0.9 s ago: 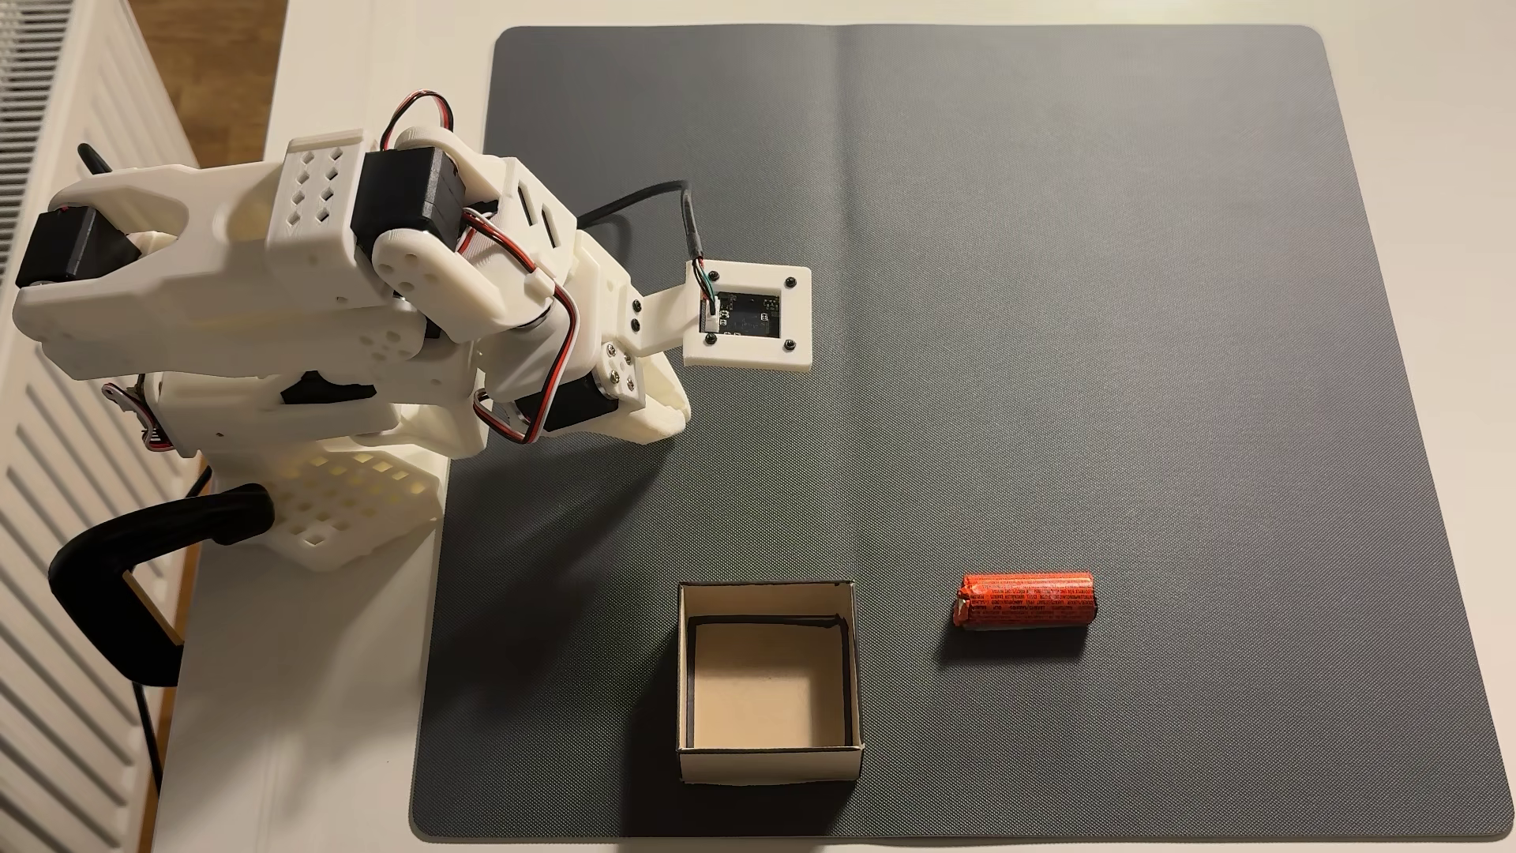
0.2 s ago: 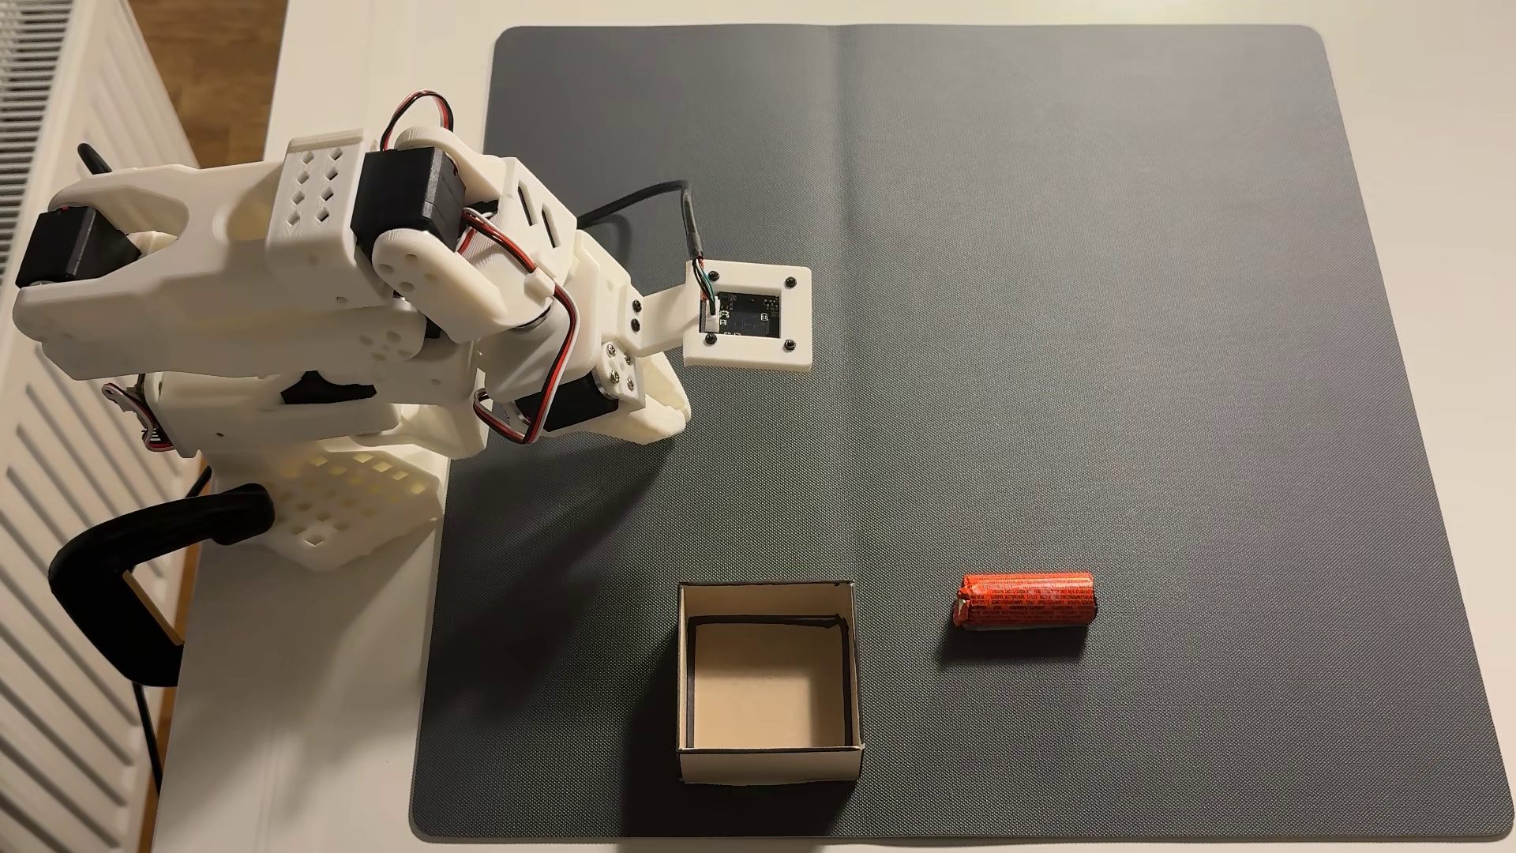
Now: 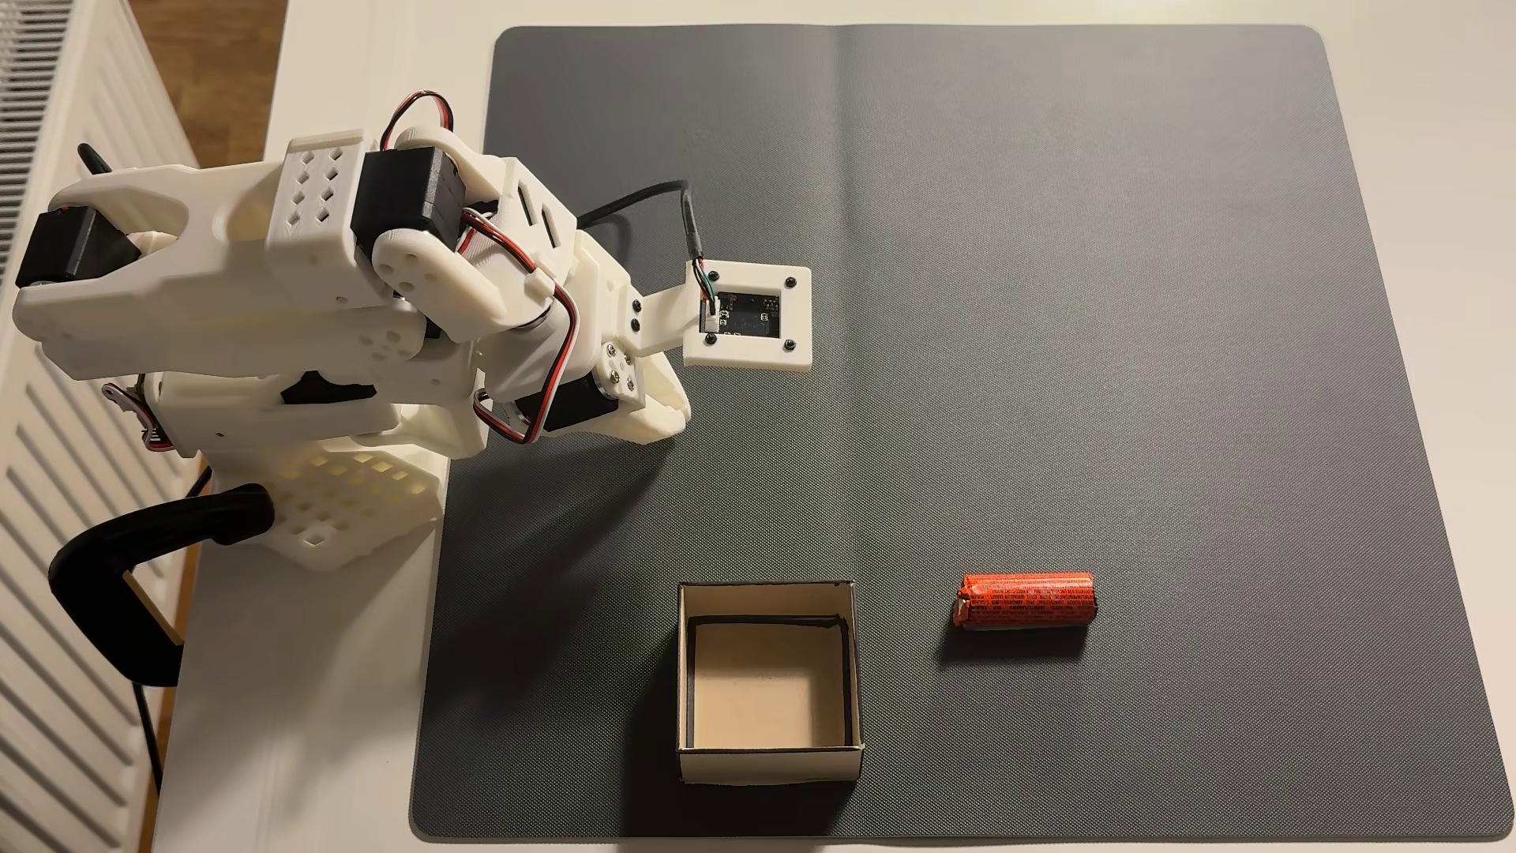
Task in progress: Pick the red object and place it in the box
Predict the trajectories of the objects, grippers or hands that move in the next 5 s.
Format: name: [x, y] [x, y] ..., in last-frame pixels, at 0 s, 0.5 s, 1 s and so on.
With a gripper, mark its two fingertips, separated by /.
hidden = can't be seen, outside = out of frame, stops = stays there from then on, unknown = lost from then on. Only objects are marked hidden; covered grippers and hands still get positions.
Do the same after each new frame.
red cylindrical battery: [1026, 602] [1026, 602] [1026, 602] [1026, 602] [1026, 602] [1026, 602] [1026, 602] [1026, 602] [1026, 599] [1042, 581] [1028, 543]
gripper: [708, 460]/[708, 460] [708, 460]/[708, 460] [754, 456]/[754, 456] [873, 448]/[873, 448] [913, 488]/[913, 488] [1043, 606]/[1064, 539] [1060, 584]/[1079, 473] [1038, 601]/[1055, 494] [1036, 628]/[1043, 572] [1039, 661]/[1044, 634] [1066, 555]/[1072, 527]

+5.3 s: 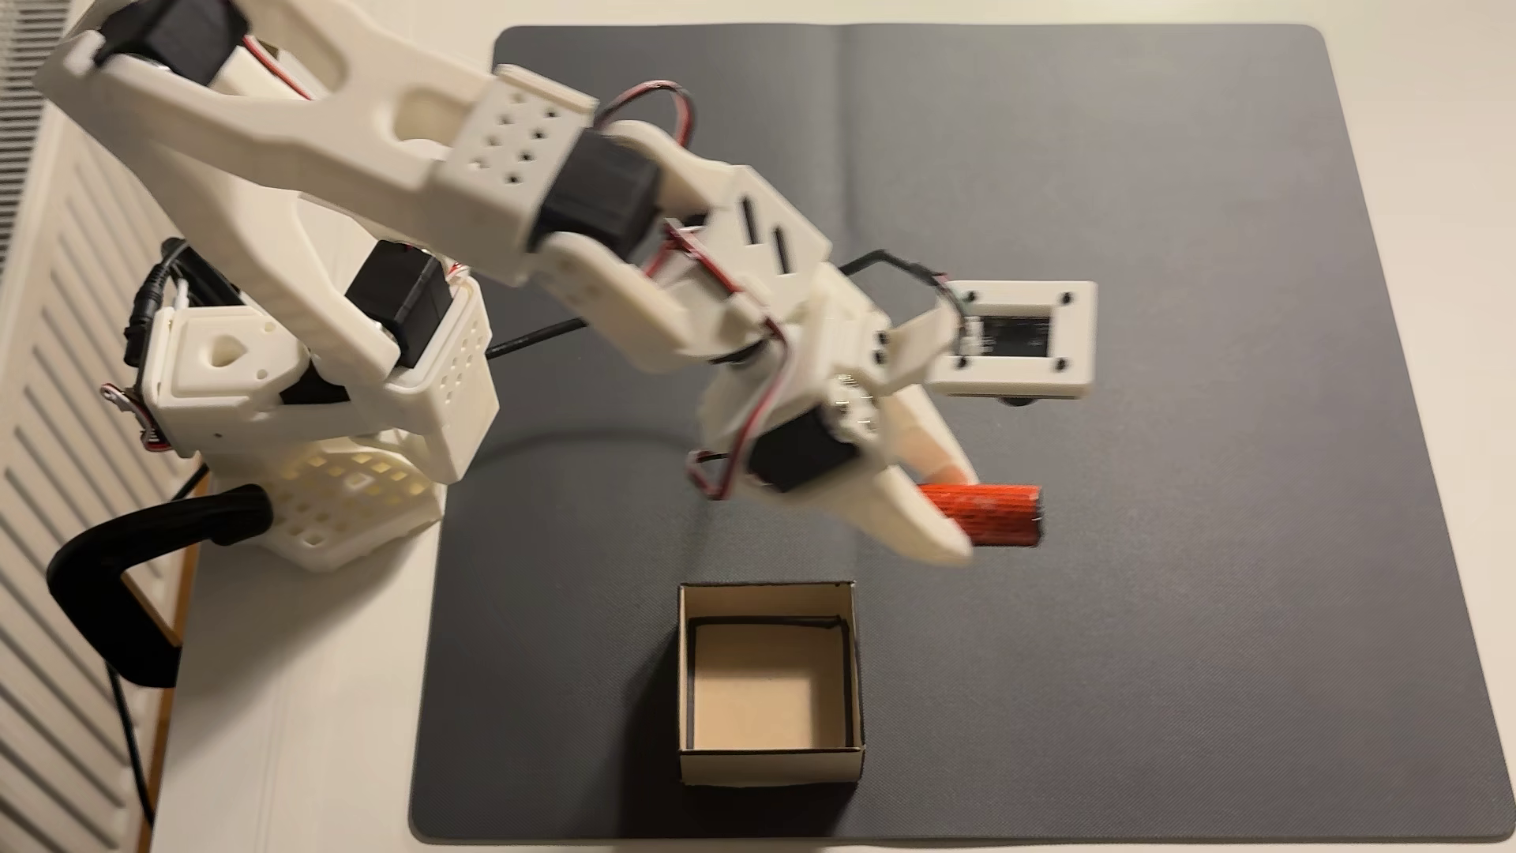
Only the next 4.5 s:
red cylindrical battery: [971, 514] [793, 587] [773, 575] [774, 592] [773, 648] [772, 682] stops
gripper: [971, 566]/[978, 538] [804, 626]/[818, 600] [785, 606]/[800, 579] [783, 610]/[803, 576] [823, 547]/[842, 506] [864, 388]/[864, 388] [767, 455]/[767, 455] [703, 470]/[703, 470] stops

